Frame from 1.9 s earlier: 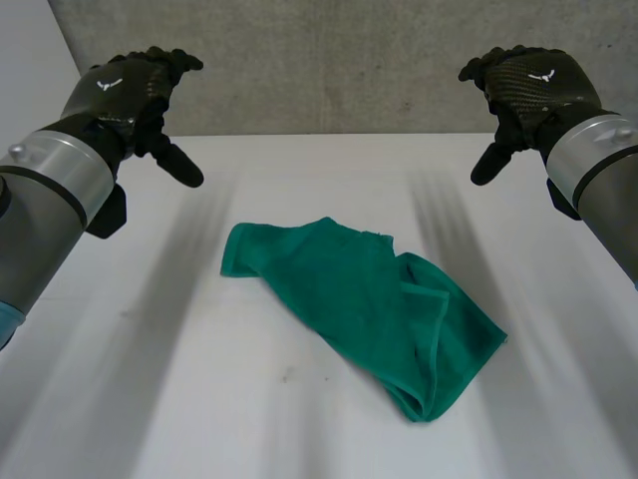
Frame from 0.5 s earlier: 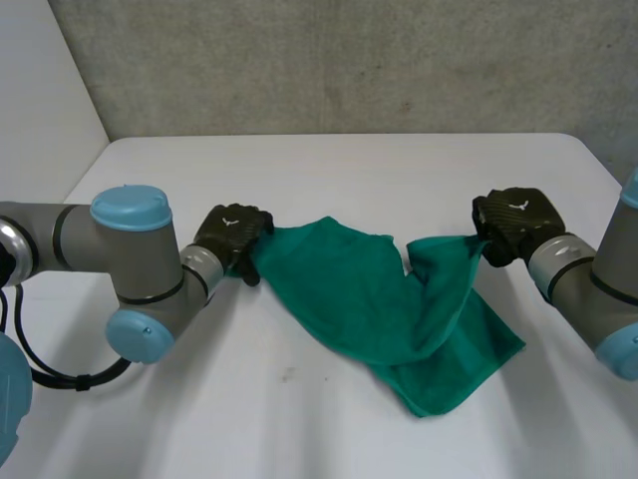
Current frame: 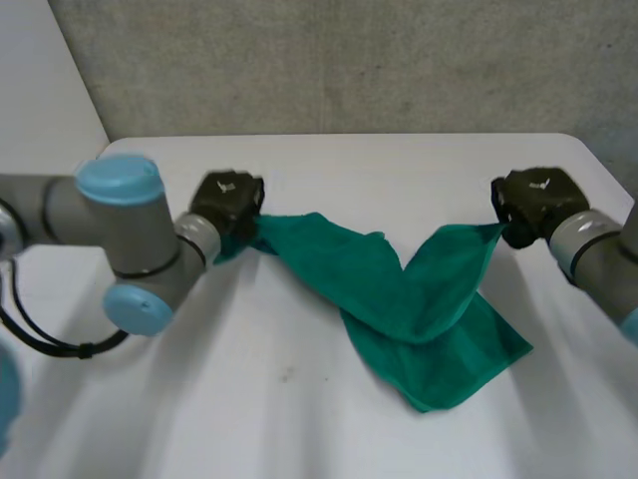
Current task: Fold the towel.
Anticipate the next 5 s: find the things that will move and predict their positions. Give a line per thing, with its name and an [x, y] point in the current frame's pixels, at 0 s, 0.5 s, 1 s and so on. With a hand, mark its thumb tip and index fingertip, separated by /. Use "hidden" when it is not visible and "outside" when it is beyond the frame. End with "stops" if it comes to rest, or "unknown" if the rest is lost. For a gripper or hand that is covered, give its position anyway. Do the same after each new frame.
green towel: [389, 303] [361, 315] [361, 317] [359, 318] [358, 316] [344, 203] [334, 115] [321, 231] [337, 297] [333, 215] [332, 217]
left robot hand: [248, 237]/[259, 215] [186, 302]/[205, 275] [179, 292]/[196, 266] [171, 298]/[187, 271] [170, 300]/[186, 273] [168, 300]/[185, 274] [116, 135]/[127, 108] [136, 241]/[146, 214] [151, 293]/[164, 267] [158, 234]/[169, 211] [165, 254]/[175, 231]
right robot hand: [511, 242]/[501, 222] [558, 320]/[520, 291] [511, 340]/[478, 300] [531, 351]/[503, 311] [545, 320]/[513, 290] [553, 301]/[519, 277] [528, 122]/[512, 94] [540, 228]/[521, 205] [542, 309]/[508, 287] [521, 239]/[500, 218] [520, 262]/[499, 238]

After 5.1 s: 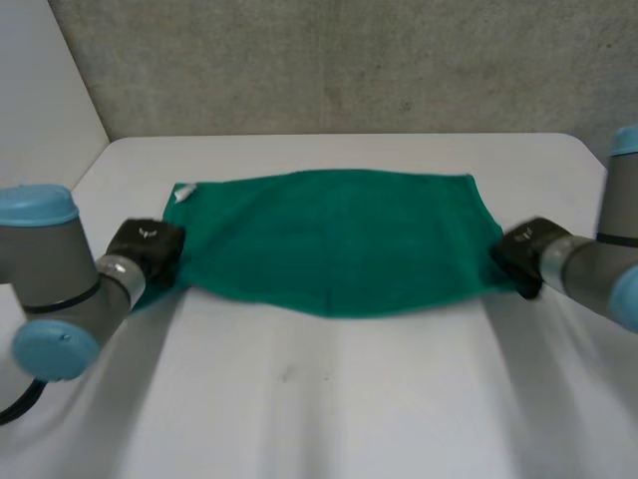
green towel: [333, 242] [354, 292] [354, 266] [352, 267] [351, 267] [349, 266] [347, 266] [348, 271] [350, 275] [351, 275] [344, 278]
left robot hand: [166, 282]/[177, 258] [159, 308]/[175, 276] [190, 237]/[204, 202] [181, 204]/[197, 128] [179, 274]/[199, 226] [184, 265]/[204, 198] [164, 285]/[188, 215] [165, 288]/[191, 213] [165, 290]/[194, 211] [231, 266]/[258, 184] [263, 274]/[284, 191]
right robot hand: [526, 294]/[501, 268] [581, 314]/[549, 285] [519, 237]/[501, 213] [525, 240]/[506, 180] [503, 275]/[484, 238] [512, 302]/[494, 266] [536, 317]/[519, 283] [425, 312]/[393, 275] [314, 306]/[267, 266] [395, 284]/[362, 232] [411, 321]/[383, 280]

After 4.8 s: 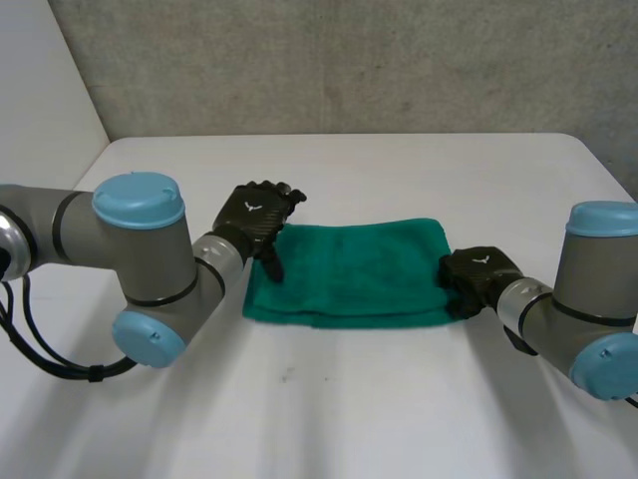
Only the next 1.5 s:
green towel: [352, 275] [333, 283] [331, 287] [330, 287]
left robot hand: [277, 278]/[303, 198] [241, 268]/[257, 182] [294, 286]/[305, 205] [276, 253]/[285, 165]
right robot hand: [456, 312]/[445, 282] [343, 334]/[290, 276] [351, 314]/[317, 246] [417, 220]/[402, 135]

